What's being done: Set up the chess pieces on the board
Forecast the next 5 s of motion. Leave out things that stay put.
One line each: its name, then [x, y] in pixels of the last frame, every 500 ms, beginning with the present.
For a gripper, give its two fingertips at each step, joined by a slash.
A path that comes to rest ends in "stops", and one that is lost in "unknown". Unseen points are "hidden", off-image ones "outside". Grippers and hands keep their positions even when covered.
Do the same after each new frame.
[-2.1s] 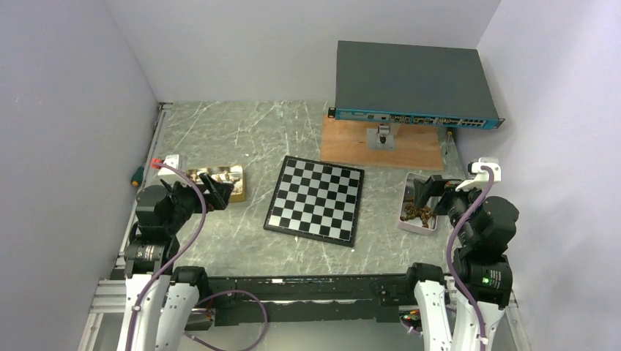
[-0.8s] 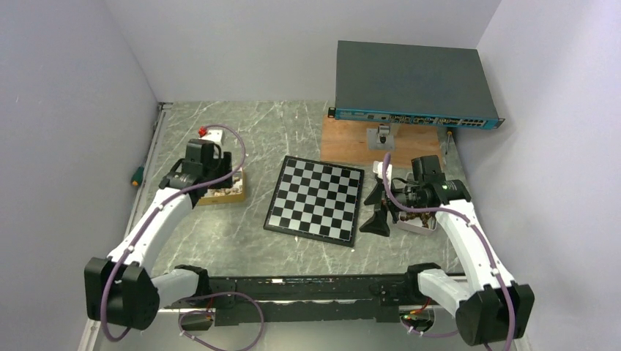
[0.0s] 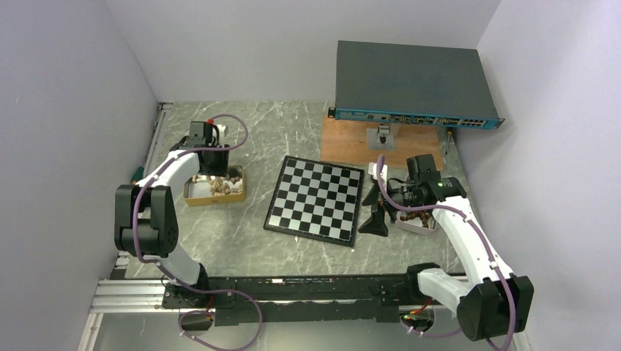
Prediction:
tall light wooden chess piece: [217, 180] [217, 180] [216, 175] hidden hidden [322, 197] [334, 191] [336, 192] [339, 203] [340, 208] [343, 209]
robot's left gripper: [215, 173]/[226, 174] [215, 177]/[224, 178] [218, 175]/[218, 175] [230, 170]/[230, 170] [297, 184]/[297, 184] [324, 187]/[324, 187] [338, 192]/[338, 192] [334, 191]/[344, 192] [315, 185]/[328, 194] [334, 204]/[342, 216] [340, 209]/[344, 215]
robot's right gripper: [359, 229]/[362, 204] [359, 229]/[362, 204] [359, 229]/[362, 205] [356, 233]/[358, 207] [341, 217]/[343, 194] [335, 213]/[338, 194] [334, 209]/[337, 194] [336, 204]/[337, 201] [339, 213]/[339, 209] [341, 219]/[340, 215] [340, 220]/[340, 216]

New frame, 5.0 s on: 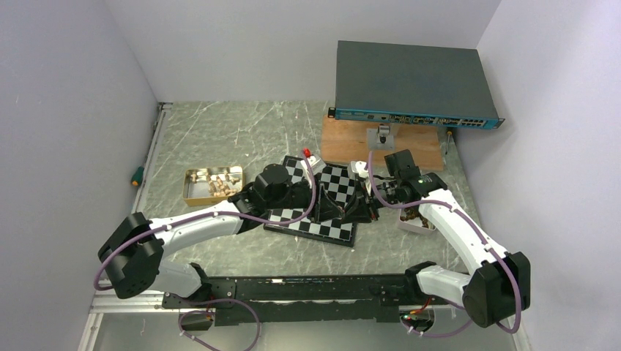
robot's left gripper: [340, 209]/[344, 215] [342, 212]/[342, 212] [317, 199]/[317, 199] [285, 187]/[285, 187] [283, 184]/[283, 184] stops
robot's right gripper: [340, 220]/[340, 216] [341, 222]/[340, 215] [344, 228]/[345, 201] [347, 224]/[350, 198] [356, 221]/[360, 195] [368, 219]/[372, 195] [374, 216]/[380, 193] stops

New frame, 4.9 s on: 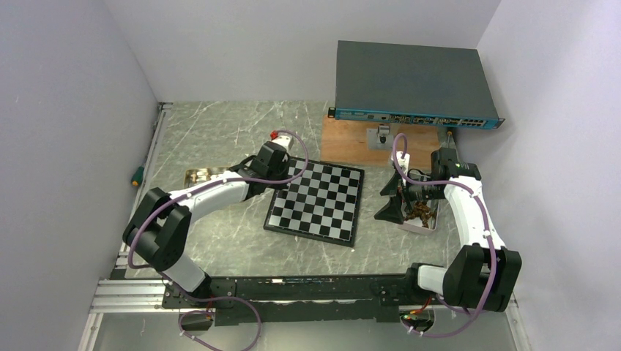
robot's left gripper: [287, 181]/[287, 181] [286, 181]/[286, 181] [284, 186]/[284, 186] [285, 187]/[285, 187] [285, 188]/[286, 188] [282, 188]/[287, 189] [282, 188]/[285, 189] [281, 188]/[284, 188] [276, 187]/[290, 190] [268, 172]/[289, 177] [213, 163]/[237, 162]

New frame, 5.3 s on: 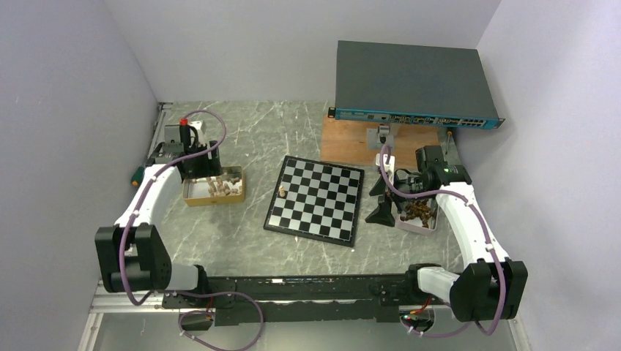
small light wooden chess piece: [209, 180] hidden hidden [209, 180] [209, 180] [206, 175] [225, 170] [260, 167] [289, 163] [289, 166] [289, 168]
robot's left gripper: [201, 173]/[222, 171] [206, 184]/[217, 182] [209, 184]/[217, 183] [210, 182]/[213, 182] [211, 184]/[213, 184] [203, 171]/[203, 171] [223, 166]/[223, 166] [269, 162]/[269, 162] [289, 162]/[289, 162] [292, 164]/[292, 164] [291, 168]/[291, 168]

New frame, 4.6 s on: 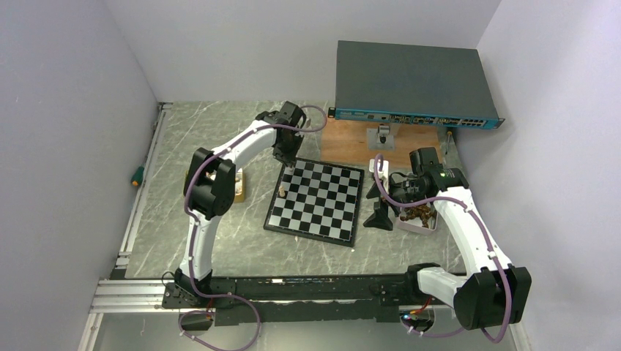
robot's left gripper: [292, 167]/[292, 167] [291, 167]/[291, 167] [291, 168]/[291, 168] [290, 168]/[290, 168] [288, 168]/[290, 169] [288, 169]/[291, 171] [285, 165]/[296, 169] [264, 153]/[284, 159] [218, 162]/[244, 164] [209, 176]/[237, 180] [204, 176]/[233, 180]
robot's right gripper: [364, 224]/[367, 197] [364, 223]/[367, 197] [364, 223]/[367, 197] [364, 223]/[367, 197] [364, 223]/[367, 197] [364, 223]/[367, 197] [364, 223]/[366, 197] [364, 223]/[366, 197] [363, 215]/[368, 189] [377, 194]/[394, 175] [400, 198]/[424, 185]

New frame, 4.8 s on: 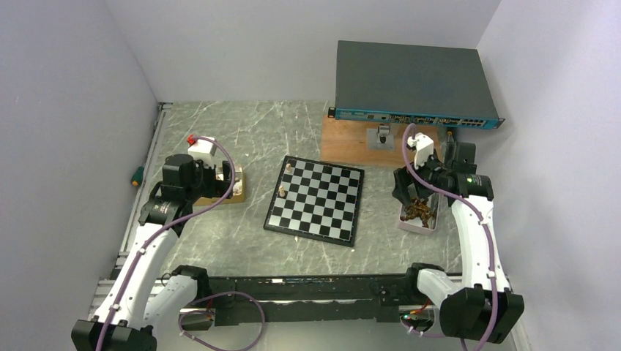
dark brown chess piece: [419, 204] [419, 204] [419, 204] [419, 204] [419, 204] [419, 204] [420, 204] [418, 203] [398, 197] [368, 196] [353, 210]
robot's right gripper: [394, 193]/[417, 179] [409, 209]/[431, 198] [416, 199]/[426, 194] [415, 198]/[424, 194] [415, 200]/[422, 197] [416, 201]/[420, 199] [419, 198]/[423, 196] [419, 198]/[423, 196] [407, 190]/[410, 188] [365, 193]/[366, 190] [349, 221]/[348, 217]

